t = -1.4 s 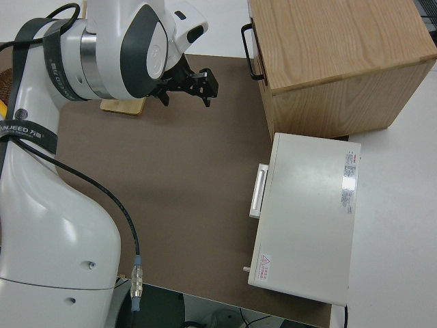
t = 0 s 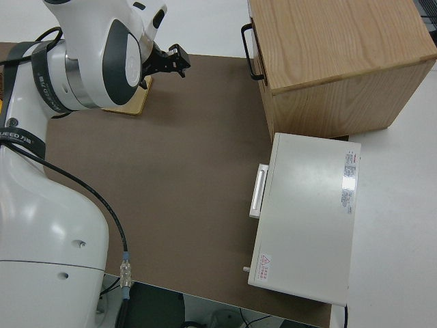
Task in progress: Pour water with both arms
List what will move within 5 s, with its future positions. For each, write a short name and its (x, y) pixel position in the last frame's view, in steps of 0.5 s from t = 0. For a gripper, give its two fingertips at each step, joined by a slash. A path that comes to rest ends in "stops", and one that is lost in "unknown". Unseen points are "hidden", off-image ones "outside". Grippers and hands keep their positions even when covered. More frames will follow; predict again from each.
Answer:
robot's right gripper: (183, 76)/(148, 86) (162, 66)/(137, 87) (144, 67)/(122, 90) (143, 71)/(123, 94) (141, 58)/(121, 79) (136, 48)/(114, 68) (134, 49)/(114, 68) (134, 48)/(116, 65) (127, 51)/(112, 63) (126, 53)/(116, 62) (126, 55)/(117, 62)

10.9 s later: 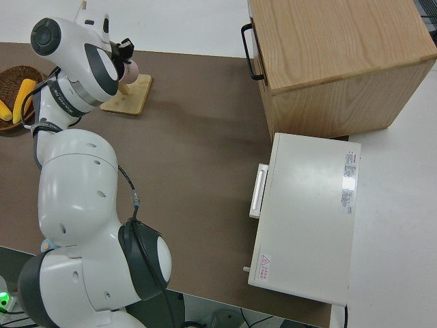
pink mug: (126, 70) (135, 71) (144, 71) (153, 72) (169, 80) (177, 85) hidden hidden (60, 121) (51, 135) (43, 147)
robot's right gripper: (129, 60)/(128, 62) (133, 59)/(132, 60) (142, 58)/(140, 59) (157, 60)/(156, 61) (177, 68)/(175, 69) (180, 84)/(178, 85) (133, 92)/(131, 91) (84, 112)/(82, 111) (54, 133)/(53, 132) (45, 148)/(44, 147) (47, 159)/(46, 158)

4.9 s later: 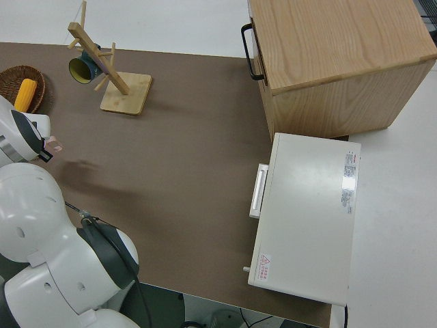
pink mug: (43, 147) (44, 150) (45, 153) (46, 155) (47, 156) (47, 156) (47, 156) (47, 156) (47, 156) (47, 156) hidden
robot's right gripper: (47, 159)/(46, 158) (45, 159)/(43, 158) (48, 159)/(47, 158) (51, 160)/(49, 159) (57, 163)/(45, 153) (55, 158)/(36, 141) (53, 149)/(34, 133) (74, 133)/(50, 127) (127, 103)/(99, 109) (170, 97)/(140, 102) (209, 93)/(173, 94)

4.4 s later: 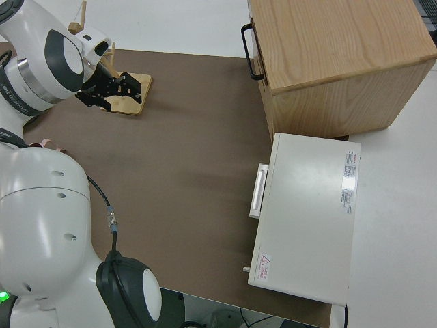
robot's left gripper: outside outside outside outside outside outside (14, 169)/(1, 164) (17, 176)/(4, 171) (18, 179)/(5, 174) (18, 182)/(5, 177) (13, 185)/(0, 180)
robot's right gripper: (158, 98)/(129, 105) (204, 93)/(170, 96) (221, 93)/(184, 92) (219, 95)/(182, 93) (210, 107)/(173, 105) stops

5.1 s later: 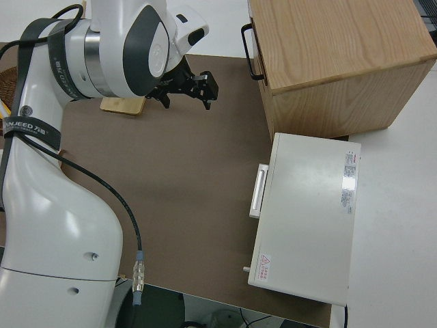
robot's left gripper: (11, 186)/outside (9, 184)/outside (8, 183)/outside (6, 181)/outside (5, 180)/outside (11, 171)/outside (4, 151)/outside outside outside outside outside

